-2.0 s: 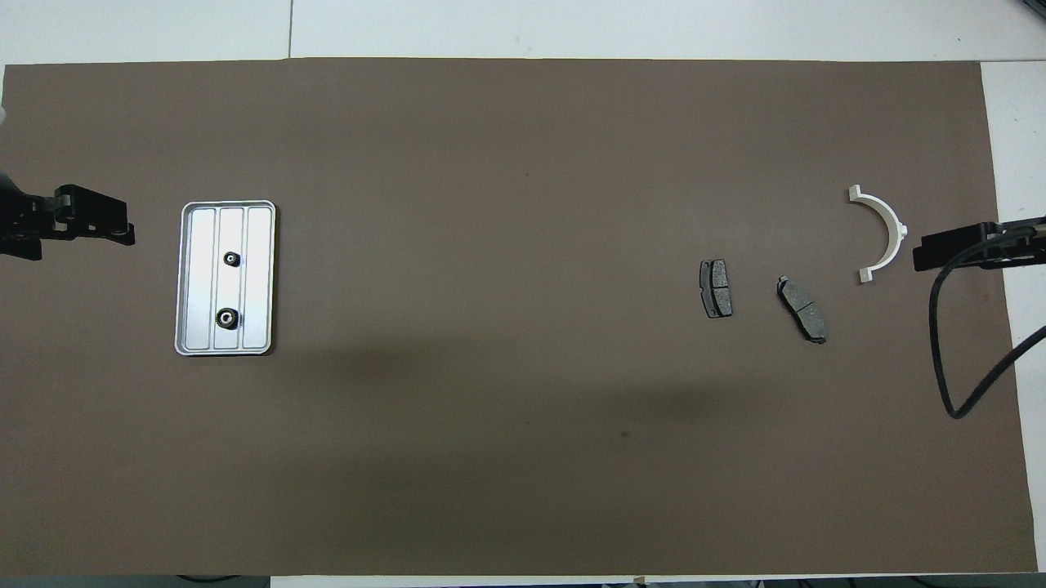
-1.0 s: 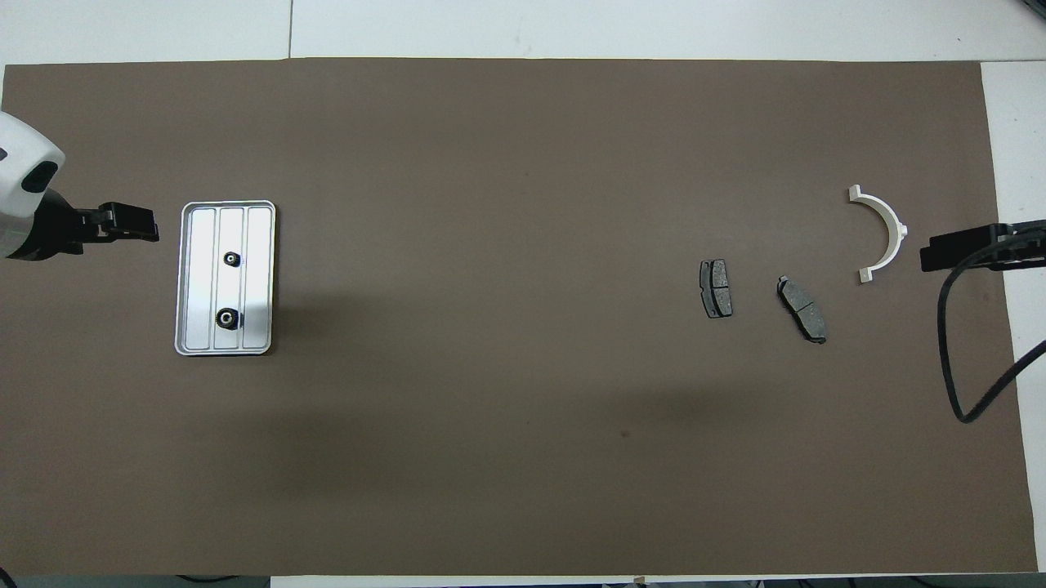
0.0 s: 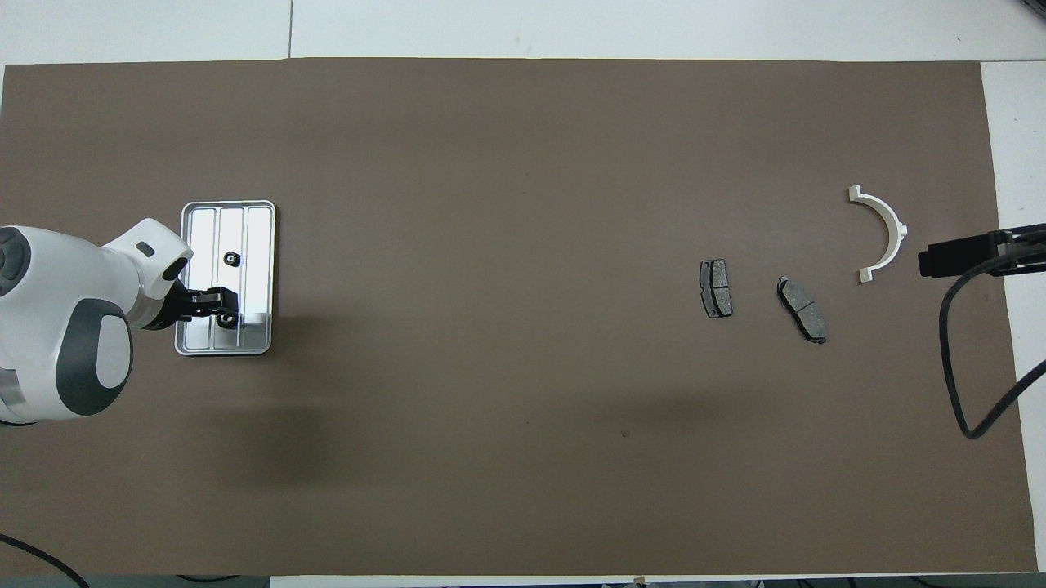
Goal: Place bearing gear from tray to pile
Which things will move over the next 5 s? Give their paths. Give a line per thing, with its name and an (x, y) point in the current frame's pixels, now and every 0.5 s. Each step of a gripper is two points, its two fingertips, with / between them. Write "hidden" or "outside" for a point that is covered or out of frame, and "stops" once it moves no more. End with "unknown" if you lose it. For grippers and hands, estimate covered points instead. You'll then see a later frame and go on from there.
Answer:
larger black bearing gear: (227, 319) (227, 319) (227, 319) (236, 307) (260, 276) (413, 256) hidden (485, 279) stops
robot's left gripper: (229, 306)/(187, 312) (241, 309)/(206, 313) (243, 310)/(208, 314) (240, 311)/(215, 313) (263, 271)/(242, 276) (429, 244)/(408, 253) (490, 263)/(471, 271) (496, 264)/(465, 278) (377, 213)/(320, 234) (263, 215)/(212, 227) (241, 239)/(202, 247)
robot's right gripper: (1026, 254)/(929, 264) (1020, 254)/(923, 265) (1009, 255)/(912, 267) (983, 256)/(887, 272) (982, 261)/(885, 270) (971, 269)/(873, 272) (965, 270)/(869, 273) (960, 274)/(864, 278) (882, 291)/(788, 279) (728, 277)/(650, 258) (604, 283)/(543, 258)

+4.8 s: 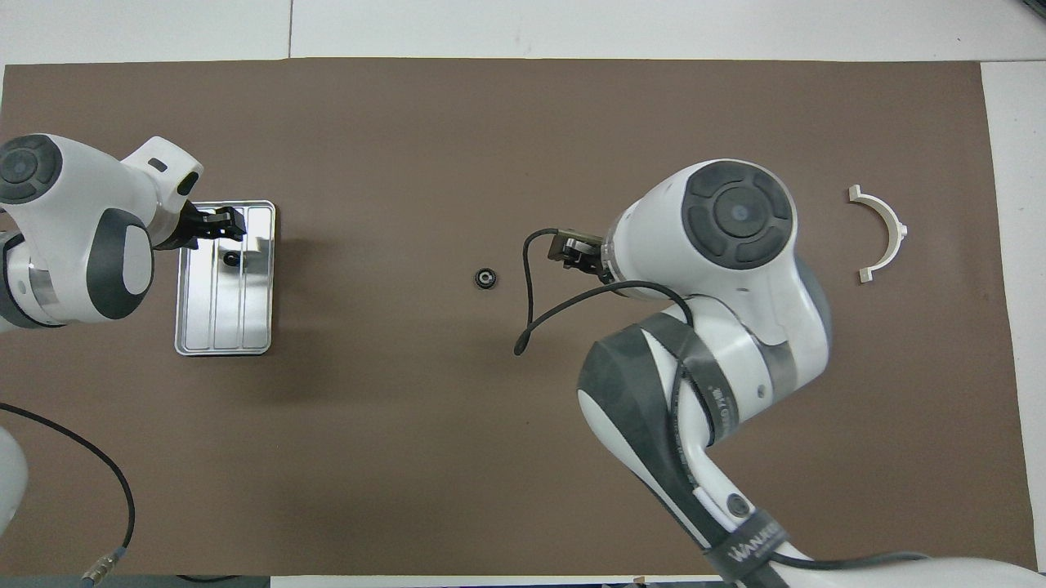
robot's left gripper: (235, 232)/(194, 240) (245, 246)/(209, 252) (246, 251)/(211, 257) (241, 254)/(220, 258) (230, 250)/(216, 252) (181, 229)/(165, 233) (157, 232)/(141, 236) (162, 232)/(145, 236) (143, 231)/(126, 235) (133, 230)/(114, 235) (143, 229)/(125, 234)
robot's right gripper: (639, 282)/(573, 260) (567, 284)/(511, 258) (534, 262)/(482, 235) (511, 278)/(460, 253) (507, 282)/(457, 259) (504, 269)/(456, 243) (508, 278)/(464, 253) (506, 286)/(463, 262) (497, 293)/(461, 273) (490, 285)/(465, 271) (488, 279)/(470, 268)

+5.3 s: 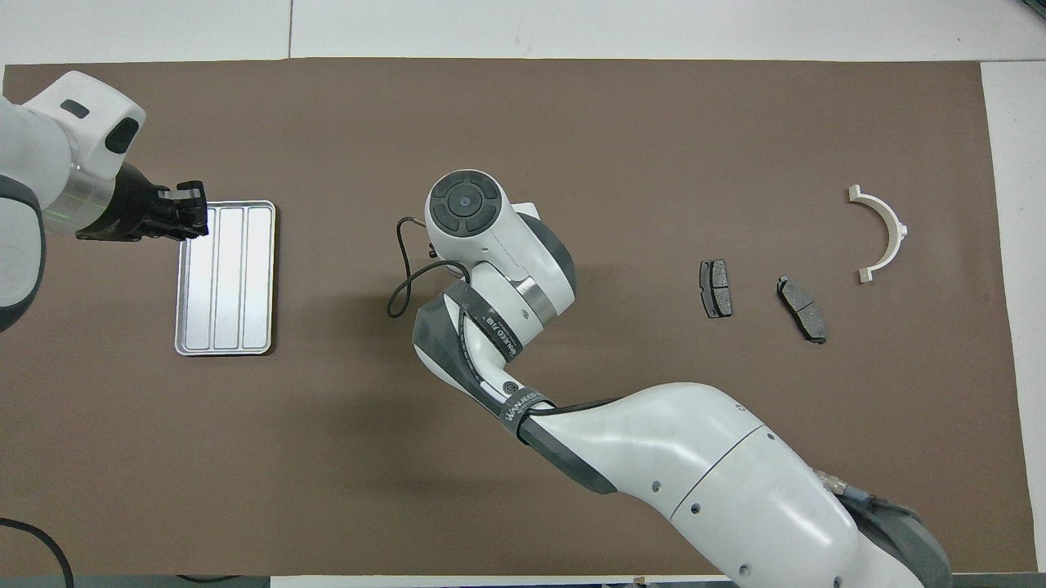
robot's left gripper: (197, 225)/(179, 229) (214, 224)/(196, 229) (354, 223)/(338, 230) (466, 231)/(452, 237) (469, 241)/(456, 247) (480, 253)/(467, 259) (483, 258)/(471, 264) (438, 193)/(389, 222) (174, 184)/(98, 218) (142, 233)/(58, 258) (142, 244)/(59, 268)
robot's right gripper: (488, 278)/(470, 268) (555, 232)/(534, 222) (712, 174)/(685, 172) (774, 170)/(748, 171) (777, 185)/(755, 186) (774, 190)/(753, 191) (771, 191)/(751, 192) (786, 189)/(743, 192) (793, 183)/(728, 191) (732, 218)/(659, 216) (639, 269)/(569, 249)

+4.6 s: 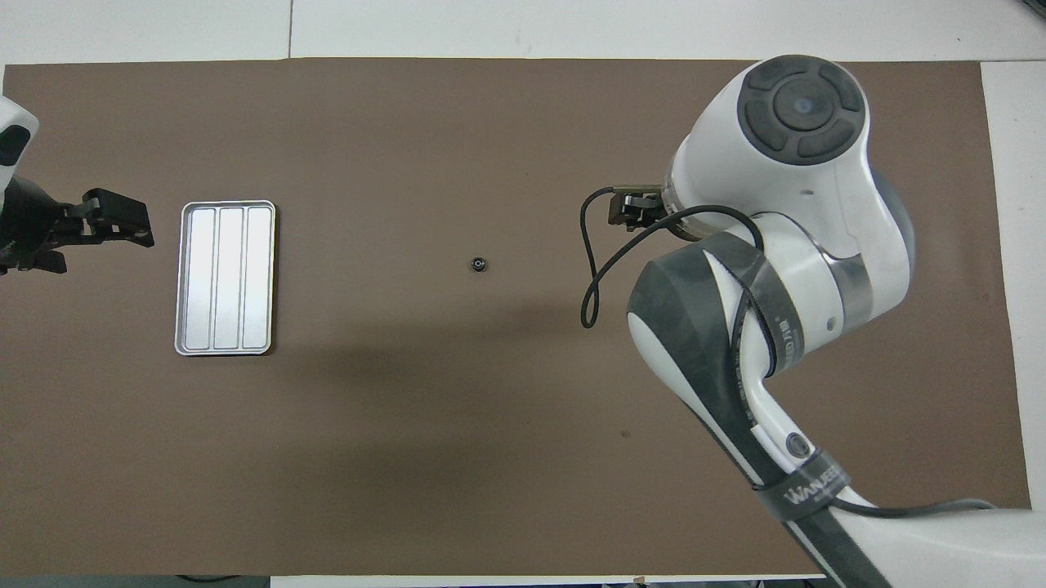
robot's left gripper: (142, 236)/(59, 261) (140, 247)/(57, 270) (138, 247)/(54, 270) (126, 249)/(40, 273) stops
robot's right gripper: (708, 230)/(635, 223) (607, 288)/(538, 264) (525, 303)/(469, 278) (513, 279)/(461, 255) (508, 267)/(458, 243) (505, 268)/(458, 247) (502, 266)/(466, 250) (496, 268)/(465, 253) (486, 262)/(474, 256) (501, 255)/(489, 250) (649, 179)/(632, 177)

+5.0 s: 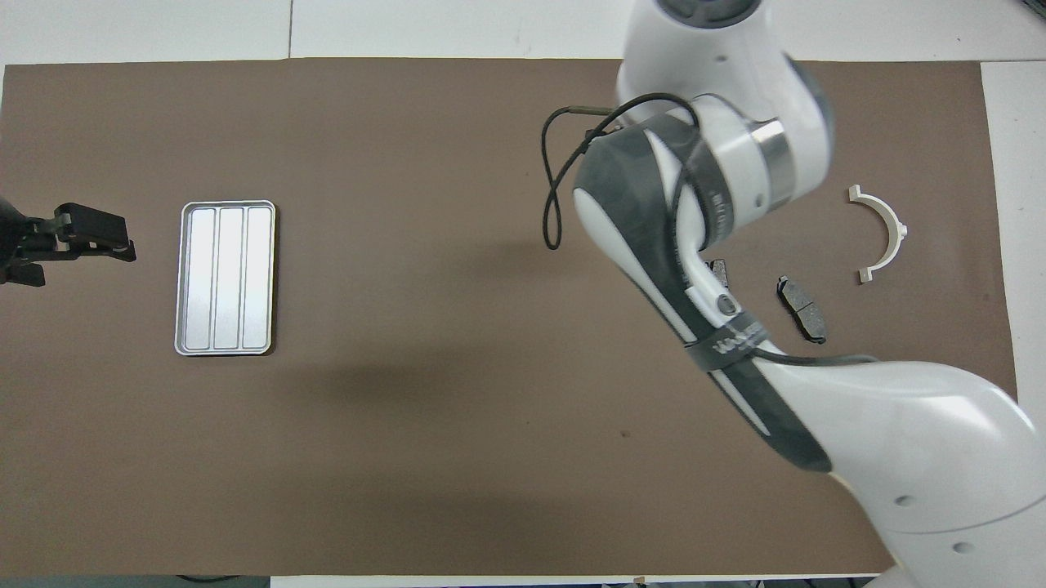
robot's right gripper: (633, 185)/(616, 182) (816, 142)/(798, 144) (824, 165)/(809, 168) (828, 175)/(814, 178) (810, 177)/(797, 180) (817, 175)/(787, 181) (859, 161)/(794, 174) (917, 170)/(835, 188) (957, 194)/(866, 214) (992, 215)/(902, 227) (1018, 227)/(924, 238)

